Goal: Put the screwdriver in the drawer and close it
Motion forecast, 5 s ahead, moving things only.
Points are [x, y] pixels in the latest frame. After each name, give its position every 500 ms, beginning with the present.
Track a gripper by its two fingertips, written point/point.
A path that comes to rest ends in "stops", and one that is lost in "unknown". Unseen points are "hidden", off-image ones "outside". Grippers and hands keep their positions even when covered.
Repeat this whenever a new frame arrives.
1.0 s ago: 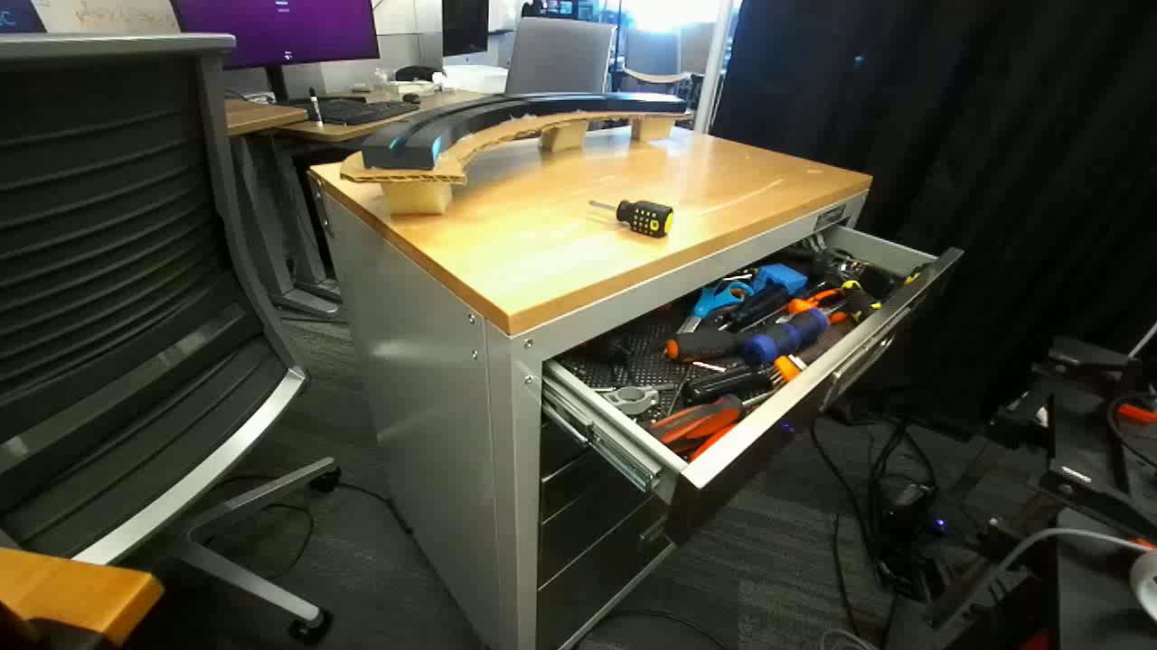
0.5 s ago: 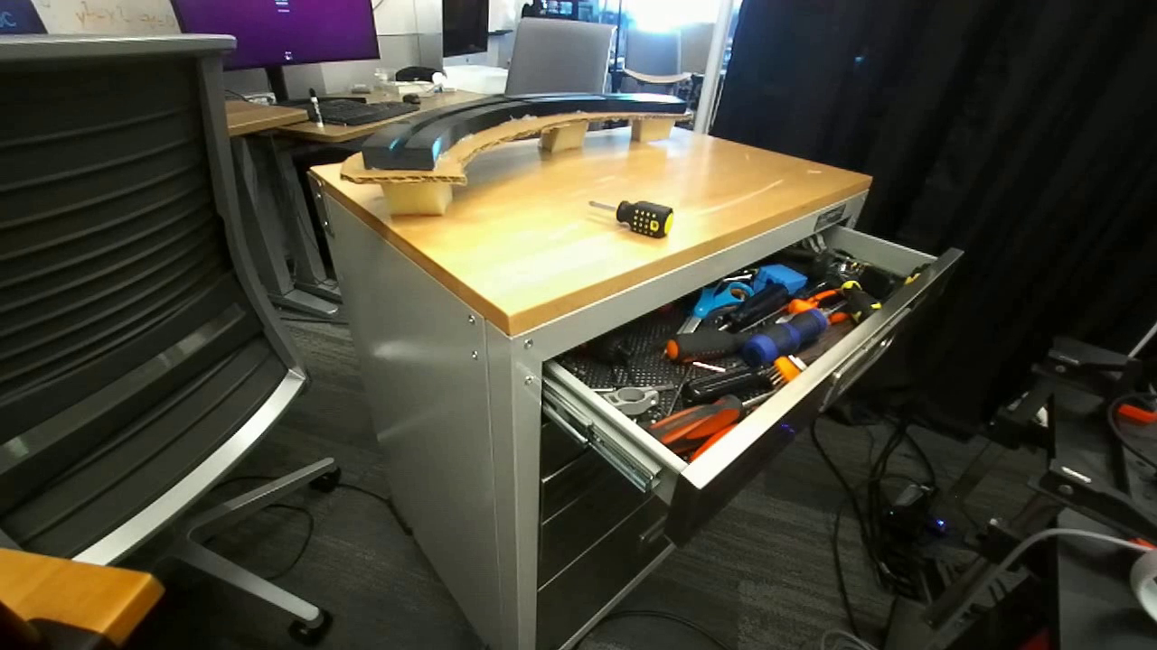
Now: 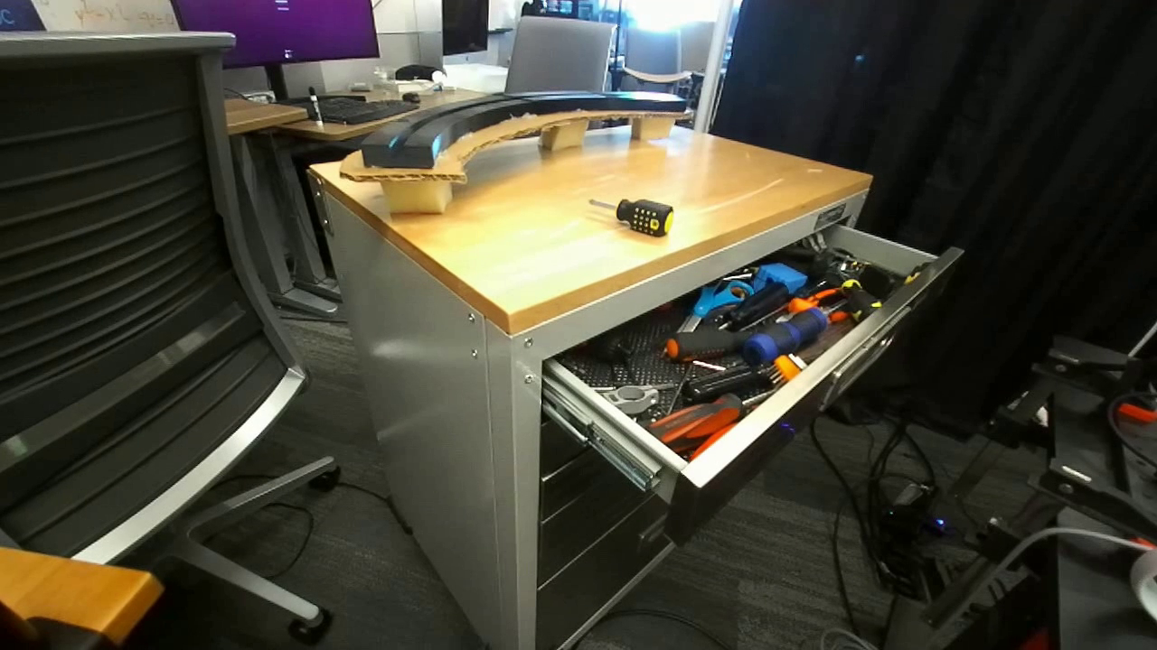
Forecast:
gripper: outside outside outside [844, 71]/[838, 55] [757, 97]/[720, 100] [753, 116]/[709, 117] [759, 113]/[712, 116] [746, 134]/[697, 148] [716, 167]/[668, 183] [685, 174]/[636, 187] [669, 188]/[630, 200]

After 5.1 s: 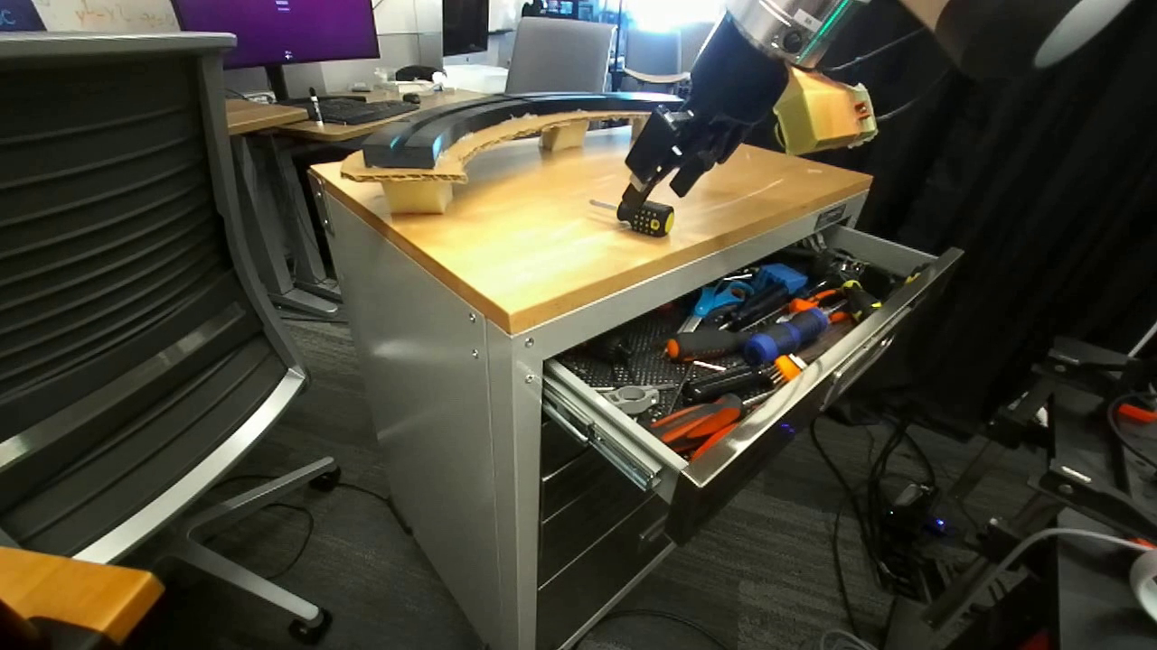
stubby black and yellow screwdriver: [638, 217] [638, 213] [647, 226] [677, 280] [686, 347] [673, 370] [673, 370] [672, 370] [662, 361] hidden hidden
tool drawer with black front: [752, 365] [752, 365] [752, 365] [752, 365] [752, 365] [752, 365] [752, 365] [751, 364] [739, 358] [693, 333] [670, 320]
gripper: [671, 192]/[629, 205] [655, 203]/[631, 210] [652, 209]/[634, 217] [697, 277]/[688, 294] [706, 306]/[697, 327] [748, 313]/[726, 364] [828, 301]/[800, 361] [891, 380]/[878, 422] [800, 421]/[798, 425] [722, 373]/[717, 377] [662, 338]/[655, 340]

